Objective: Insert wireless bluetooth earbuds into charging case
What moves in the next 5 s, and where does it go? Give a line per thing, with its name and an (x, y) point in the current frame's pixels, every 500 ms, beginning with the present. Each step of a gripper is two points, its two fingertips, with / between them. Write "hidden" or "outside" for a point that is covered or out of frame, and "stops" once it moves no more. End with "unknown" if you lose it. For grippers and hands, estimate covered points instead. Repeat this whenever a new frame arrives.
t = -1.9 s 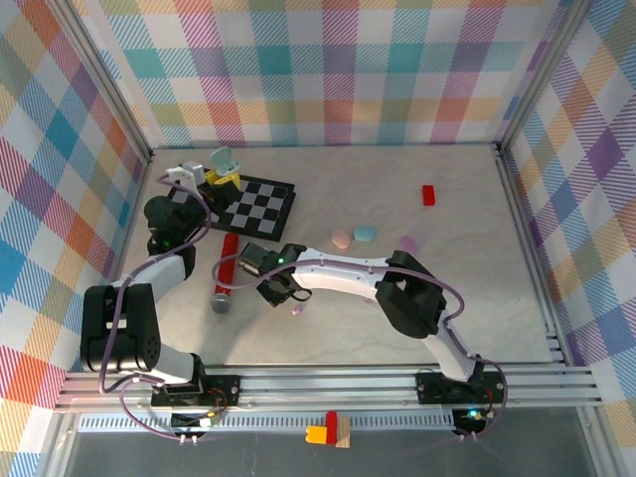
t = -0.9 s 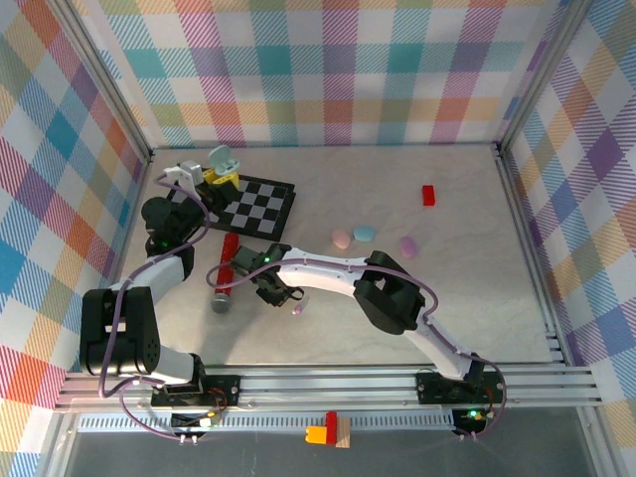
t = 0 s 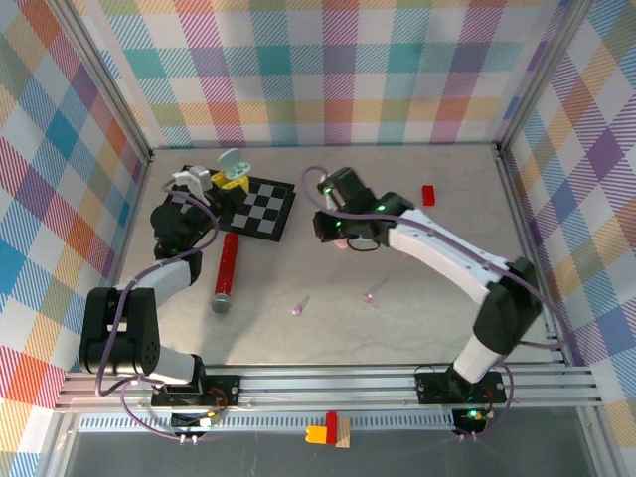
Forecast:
mint green charging case: (235, 164) (294, 185) (319, 189) hidden hidden hidden hidden hidden (321, 194) (319, 190) (317, 199)
robot's left gripper: (238, 171)/(246, 176) (294, 189)/(301, 198) (321, 192)/(328, 203) (324, 195)/(331, 206) (323, 194)/(330, 204) (322, 194)/(330, 204) (322, 194)/(330, 203) (320, 193)/(328, 203) (320, 195)/(327, 206) (320, 189)/(327, 200) (320, 187)/(329, 200)
robot's right gripper: (320, 222)/(325, 221) (318, 189)/(323, 188) (316, 187)/(320, 186) (315, 183)/(319, 182) (315, 181)/(320, 181) (316, 184)/(323, 184) (318, 182)/(328, 182) (323, 170)/(336, 168) (316, 168)/(332, 165) (322, 183)/(336, 189) (319, 181)/(322, 184)

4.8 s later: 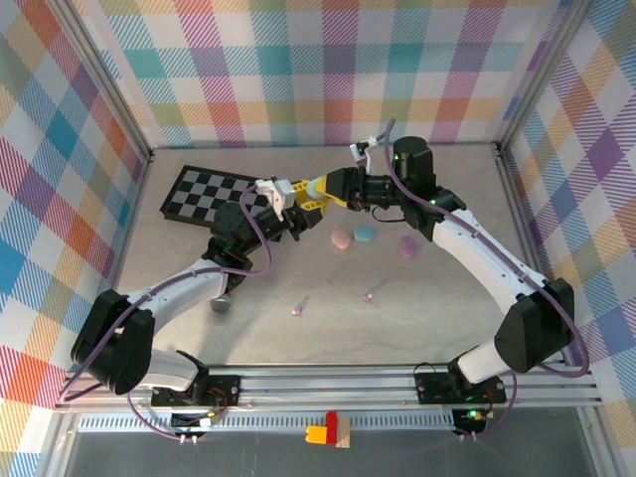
mint green charging case: (318, 189) (315, 214) (312, 239) (312, 250) (315, 250) stops
purple charging case: (408, 246) hidden hidden hidden hidden (408, 246) (408, 247) (408, 248) (397, 242) (377, 233) (344, 249)
robot's left gripper: (321, 188)/(328, 199) (308, 187)/(329, 218) (280, 227)/(305, 258) (274, 241)/(299, 268) (273, 242)/(299, 266) (276, 238)/(302, 262) (277, 239)/(303, 263) (277, 238)/(302, 263) (278, 240)/(304, 264) (281, 229)/(309, 246) (301, 235)/(321, 231)
robot's right gripper: (318, 181)/(323, 185) (329, 189)/(334, 192) (326, 219)/(332, 222) (310, 244)/(319, 247) (338, 213)/(366, 214) (399, 228)/(427, 224) (398, 236)/(420, 230) (401, 254)/(422, 247) (406, 251)/(419, 247) (380, 237)/(391, 232) (347, 254)/(354, 244)

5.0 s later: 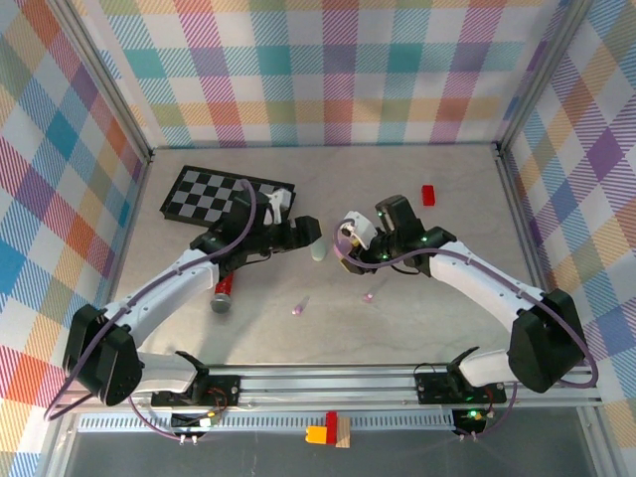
purple charging case: (344, 249) (343, 251) (343, 245) (346, 223) (349, 208) (351, 204) (347, 206) (344, 208) (344, 210) stops
robot's left gripper: (301, 235)/(321, 232) (331, 255)/(345, 251) (340, 249)/(344, 248) (338, 225)/(341, 224) (346, 201)/(348, 199) (346, 200)/(347, 198) (331, 201)/(344, 222) (333, 202)/(347, 235) (344, 207)/(352, 228) (347, 209)/(351, 222) (348, 213)/(352, 225)
robot's right gripper: (347, 254)/(353, 244) (342, 257)/(348, 246) (341, 258)/(350, 243) (365, 211)/(383, 206) (358, 195)/(357, 203) (358, 196)/(357, 199) (352, 195)/(353, 199) (348, 201)/(347, 206) (349, 203)/(348, 208) (349, 204)/(348, 209) (351, 199)/(350, 214)

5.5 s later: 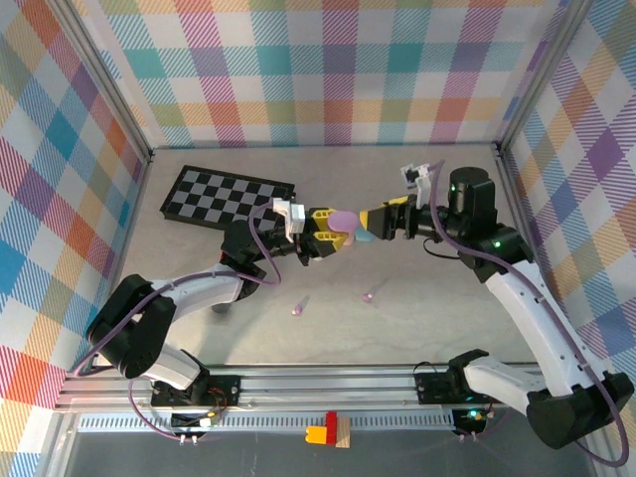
purple charging case: (343, 222) (343, 222) (339, 216) (333, 210) (327, 204) (317, 201) (310, 200) (307, 199) (305, 198) (302, 197) (298, 194)
robot's left gripper: (344, 219)/(347, 231) (346, 222)/(347, 235) (345, 223)/(347, 235) (345, 223)/(346, 235) (326, 206)/(329, 218) (313, 203)/(316, 215) (313, 203)/(316, 215) (313, 204)/(316, 215) (309, 204)/(312, 215) (304, 201)/(308, 212) (299, 198)/(303, 208)
robot's right gripper: (363, 209)/(384, 200) (355, 227)/(381, 201) (361, 207)/(392, 185) (360, 211)/(391, 192) (390, 234)/(416, 231) (373, 285)/(382, 288) (371, 290)/(375, 292) (373, 285)/(376, 286) (370, 273)/(385, 278) (362, 278)/(377, 283) (357, 285)/(371, 289)

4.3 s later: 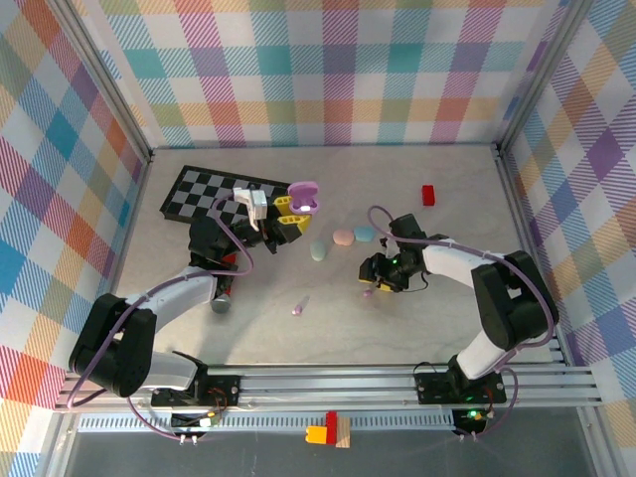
purple charging case: (303, 198) (299, 195) (296, 193) (277, 185) (254, 177) (250, 177) (251, 178) (251, 178) (246, 177) stops
robot's left gripper: (305, 202)/(309, 213) (302, 199)/(306, 210) (297, 197)/(301, 207) (284, 193)/(289, 203) (254, 181)/(260, 190) (253, 182)/(260, 191) (254, 183)/(260, 193) (254, 184)/(260, 193) (246, 181)/(253, 190) stops
robot's right gripper: (364, 277)/(380, 282) (359, 282)/(374, 286) (356, 296)/(370, 299) (356, 291)/(373, 289) (359, 295)/(368, 282) (358, 292)/(365, 279) (361, 289)/(369, 276) (363, 284)/(373, 273) (365, 287)/(375, 276) (367, 289)/(374, 281) (366, 289)/(372, 282)

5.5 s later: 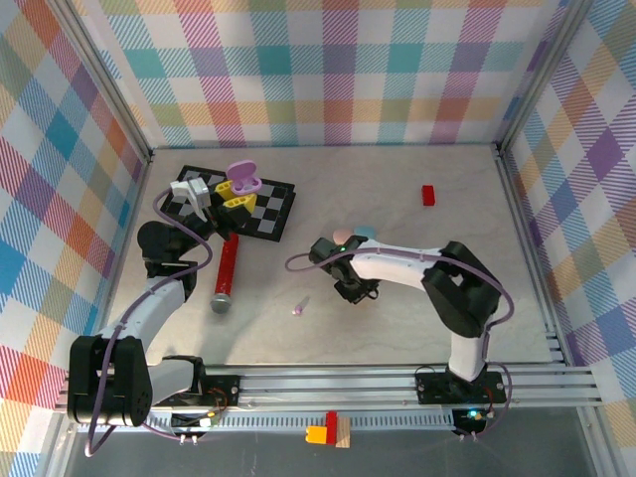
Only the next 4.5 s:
purple charging case: (243, 177) (258, 184) (294, 200) (316, 206) (333, 212) (335, 207) (335, 207) (335, 207) (316, 197) (286, 181)
purple earbud: hidden hidden (350, 248) (341, 219) (330, 214) (327, 212) (328, 212) hidden (303, 198) (285, 189)
robot's left gripper: (247, 183)/(253, 192) (257, 188)/(264, 198) (296, 205)/(301, 216) (317, 209)/(321, 221) (335, 215)/(339, 227) (336, 209)/(341, 221) (336, 209)/(341, 220) (336, 209)/(342, 221) (328, 205)/(334, 217) (276, 179)/(286, 189)
robot's right gripper: (364, 286)/(369, 281) (359, 260)/(366, 259) (350, 239)/(354, 241) (343, 206)/(346, 208) (331, 201)/(335, 201) (327, 201)/(331, 201) (329, 202)/(334, 202) (328, 201)/(337, 201) (336, 205)/(350, 201) (333, 257)/(348, 257)

